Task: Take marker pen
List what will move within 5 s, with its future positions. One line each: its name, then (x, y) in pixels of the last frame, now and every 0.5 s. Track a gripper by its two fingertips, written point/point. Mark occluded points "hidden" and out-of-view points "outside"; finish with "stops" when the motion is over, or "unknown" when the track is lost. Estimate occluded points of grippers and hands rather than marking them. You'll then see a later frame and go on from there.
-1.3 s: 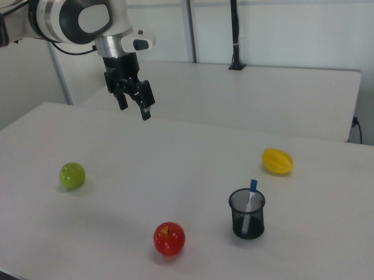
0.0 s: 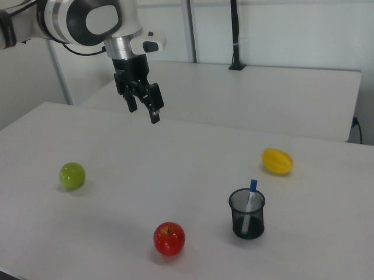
blue and white marker pen: (249, 207) (249, 207) (249, 207) (249, 207) (249, 207) (249, 204) (248, 193) (248, 182) (242, 167) (216, 146) (188, 151)
gripper: (156, 122)/(135, 111) (188, 120)/(166, 110) (240, 146)/(214, 136) (275, 185)/(248, 172) (269, 190)/(247, 180) (264, 190)/(249, 183) (259, 186)/(253, 183) (260, 175)/(254, 172) (255, 144)/(249, 141) (226, 123)/(220, 121) (195, 116)/(189, 114)

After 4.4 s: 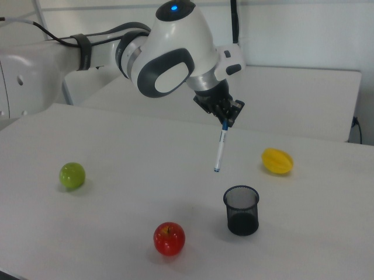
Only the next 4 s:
blue and white marker pen: (221, 145) (193, 150) (165, 154) (136, 159) (128, 172) (122, 185) (116, 197) stops
gripper: (233, 124)/(227, 123) (199, 117)/(194, 115) (177, 119)/(172, 117) (148, 142)/(143, 140) (138, 163)/(133, 161) (130, 178)/(125, 176) (136, 181)/(117, 176) (149, 153)/(129, 146) (151, 124)/(129, 114)

